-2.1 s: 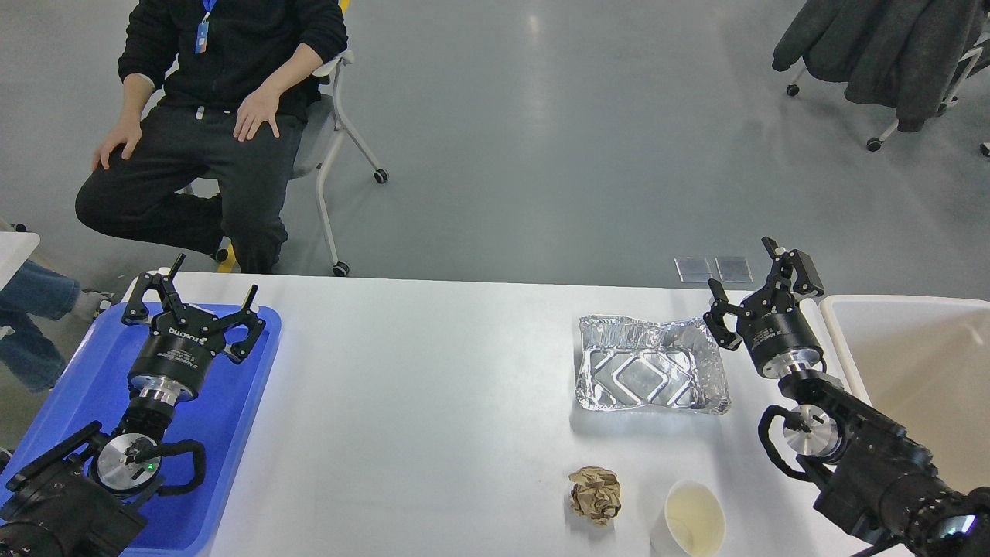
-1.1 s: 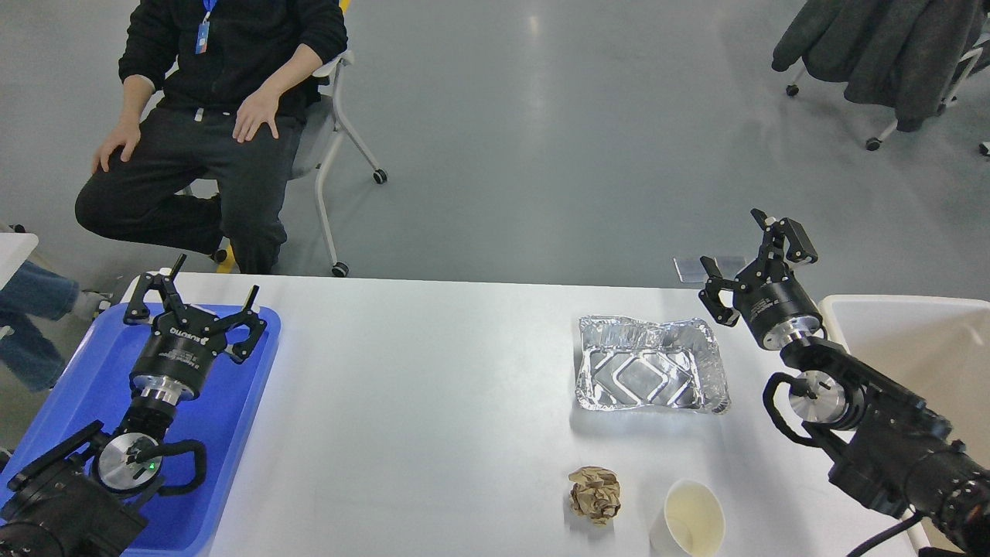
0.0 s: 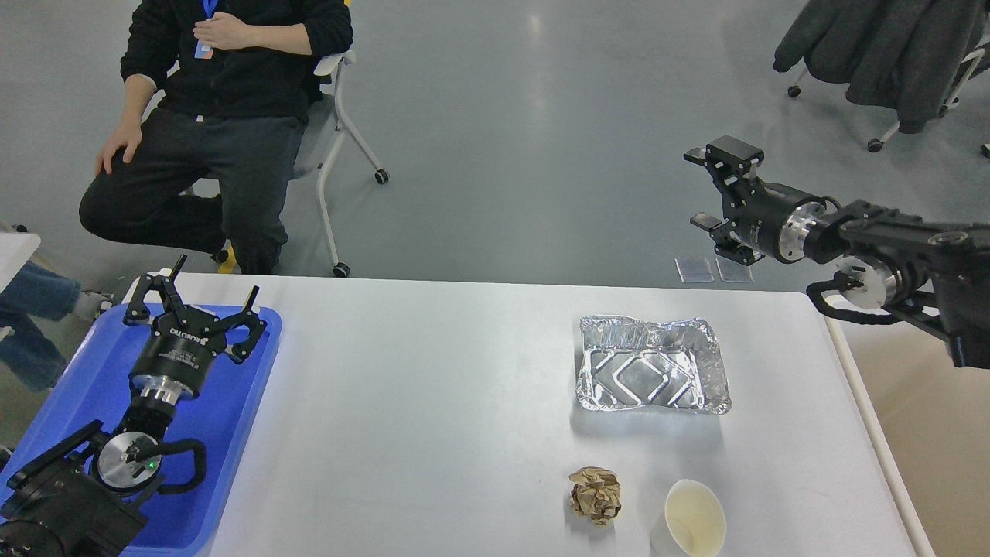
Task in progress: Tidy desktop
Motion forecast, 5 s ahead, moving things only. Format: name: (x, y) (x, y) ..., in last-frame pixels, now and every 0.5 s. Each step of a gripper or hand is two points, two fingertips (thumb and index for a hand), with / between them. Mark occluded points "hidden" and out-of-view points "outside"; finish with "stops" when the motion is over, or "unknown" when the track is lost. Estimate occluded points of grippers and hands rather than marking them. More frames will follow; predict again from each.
human hand on the left: (125, 161)/(108, 175) (124, 161)/(107, 173) (124, 162)/(107, 173) (122, 151)/(106, 165) (114, 125)/(101, 141) (105, 99)/(96, 118) (149, 76)/(144, 83) (128, 87)/(122, 92) (136, 102)/(130, 107) (181, 113)/(186, 121) (192, 97)/(196, 109)
human hand on the right: (212, 15)/(193, 26) (203, 43)/(190, 59) (207, 43)/(195, 51) (222, 56)/(214, 64) (255, 97)/(257, 109) (288, 139)/(300, 153) (300, 81)/(308, 94) (286, 86)/(295, 99) (275, 86)/(283, 98) stops
robot's right gripper: (703, 148)/(712, 207) (735, 160)/(767, 215) (735, 191)/(802, 221) (726, 212)/(813, 221) (715, 283)/(803, 284) (727, 345)/(813, 350) (737, 408)/(821, 415) (712, 450)/(792, 456) (690, 478)/(764, 486) (681, 492)/(753, 503) (677, 504)/(720, 510)

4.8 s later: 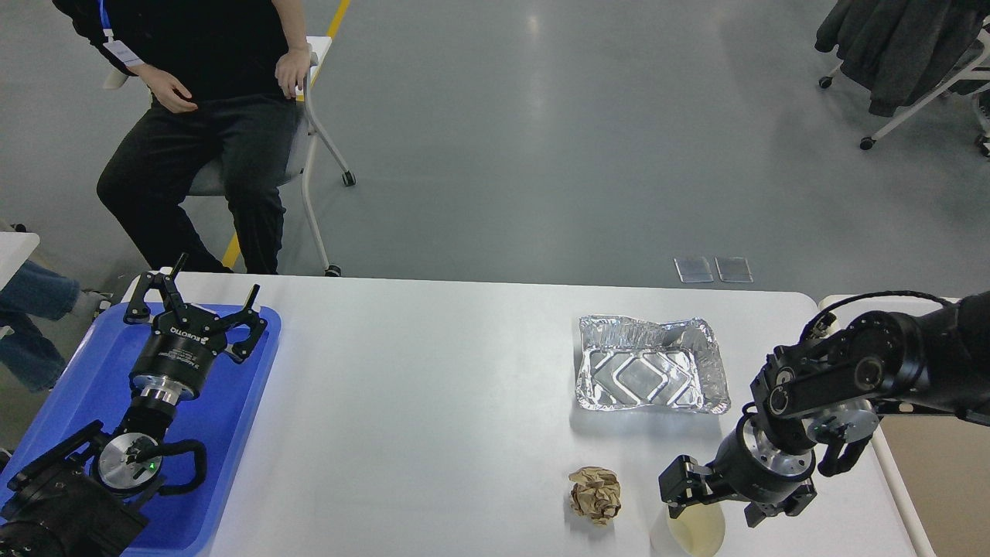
white paper cup: (688, 523) (699, 526) (727, 532) (748, 493) (803, 384) (842, 297) (920, 251) (948, 292) (959, 340) hidden (982, 402)
robot's right gripper: (668, 500)/(731, 511) (718, 510)/(718, 510) (742, 521)/(742, 521) (766, 479)/(766, 479) (817, 377)/(817, 377) (864, 276)/(864, 276) (946, 245)/(946, 245) (981, 291)/(981, 291) (988, 353)/(988, 353) outside outside

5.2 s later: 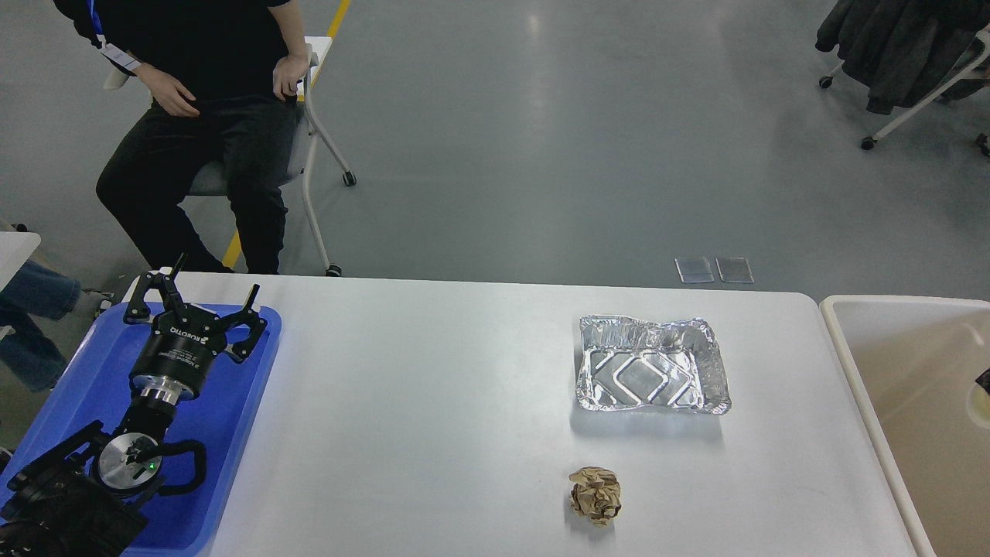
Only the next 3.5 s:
robot's right gripper: outside outside outside outside (929, 321)/outside (876, 335)/(954, 365) (808, 327)/(889, 341) (764, 265)/(847, 271)

